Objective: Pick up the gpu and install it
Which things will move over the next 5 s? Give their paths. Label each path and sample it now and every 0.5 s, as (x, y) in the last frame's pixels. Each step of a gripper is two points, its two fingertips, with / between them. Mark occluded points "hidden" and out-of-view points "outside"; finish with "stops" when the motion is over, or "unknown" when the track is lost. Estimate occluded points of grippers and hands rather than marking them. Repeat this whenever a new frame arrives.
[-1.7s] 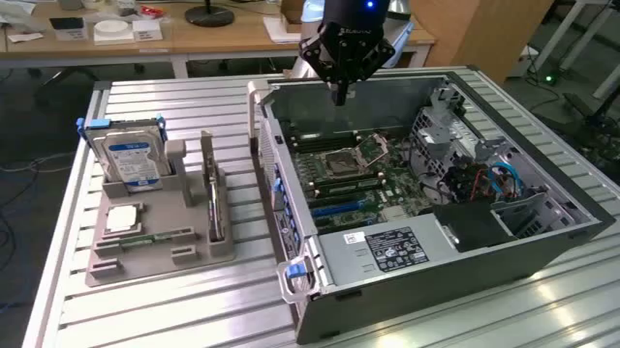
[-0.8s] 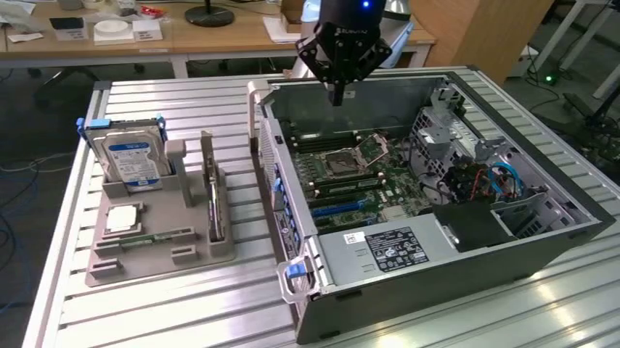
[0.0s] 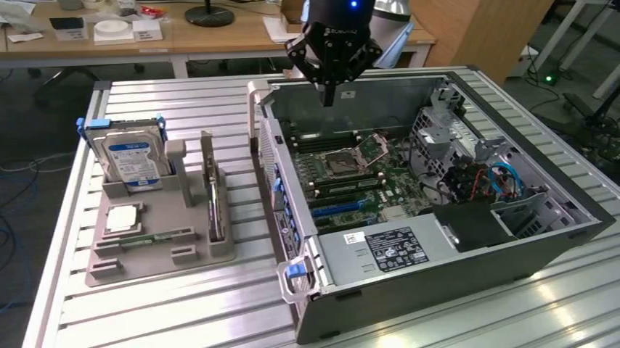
gripper: (326, 104)/(325, 104) (320, 105)/(320, 105) (316, 105)/(315, 105) (311, 106)/(311, 106) (305, 106)/(305, 106) (300, 107)/(299, 107) (295, 107)/(294, 107) (290, 107)/(290, 107) (286, 108)/(286, 108) (282, 108)/(282, 108) (278, 108)/(277, 108)

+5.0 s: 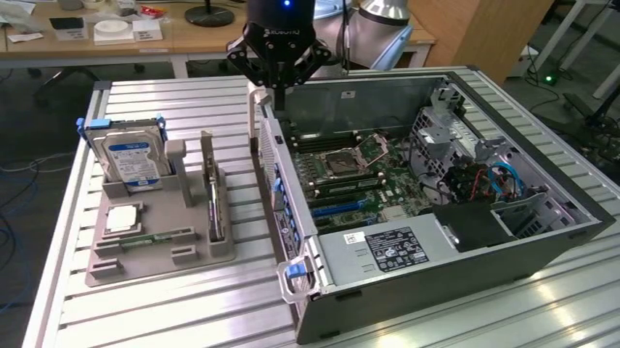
gripper: (278, 108)/(277, 108) (274, 109)/(273, 109) (269, 109)/(268, 109) (264, 110)/(264, 110) (260, 110)/(259, 110) (253, 111)/(253, 111) (247, 111)/(247, 111) (241, 112)/(241, 112) (236, 112)/(236, 112) (230, 113)/(230, 113) (224, 113)/(223, 113)

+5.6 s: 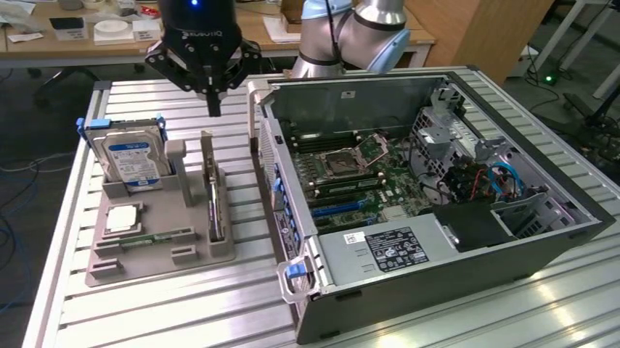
gripper: (215, 114)/(215, 114) (207, 115)/(206, 115) (197, 116)/(197, 116) (192, 116)/(192, 117) (192, 116)/(192, 116) (192, 116)/(192, 117) (193, 116)/(192, 117) (202, 116)/(182, 117) (206, 115)/(176, 117) (208, 115)/(173, 117) (209, 118)/(174, 121)

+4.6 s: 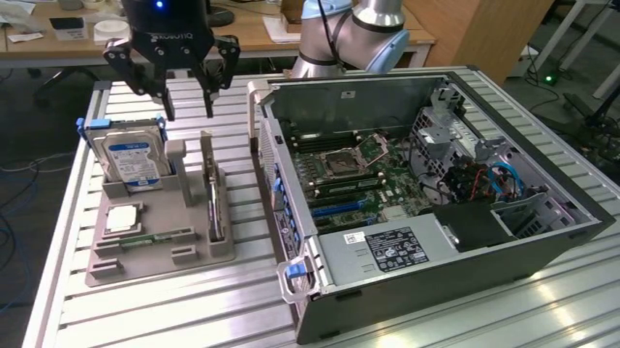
gripper: (208, 115)/(173, 118) (209, 119)/(174, 122) (209, 124)/(175, 127) (210, 130)/(176, 133) (212, 137)/(178, 140) (215, 144)/(181, 147) (218, 150)/(185, 153) (219, 154)/(187, 158) (219, 159)/(186, 163) (219, 163)/(187, 167) (220, 168)/(188, 172)

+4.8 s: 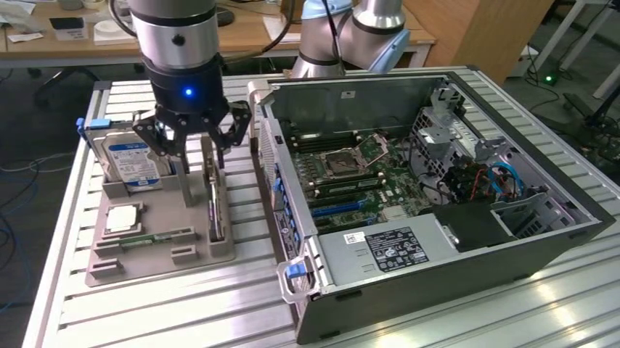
gripper: (219, 166)/(188, 170) (220, 170)/(190, 174) (221, 175)/(191, 178) (222, 179)/(192, 182) (222, 183)/(193, 186) (222, 185)/(193, 189) (223, 189)/(194, 193) (224, 193)/(195, 197) (224, 197)/(196, 200) (225, 200)/(197, 204) (226, 204)/(198, 207)

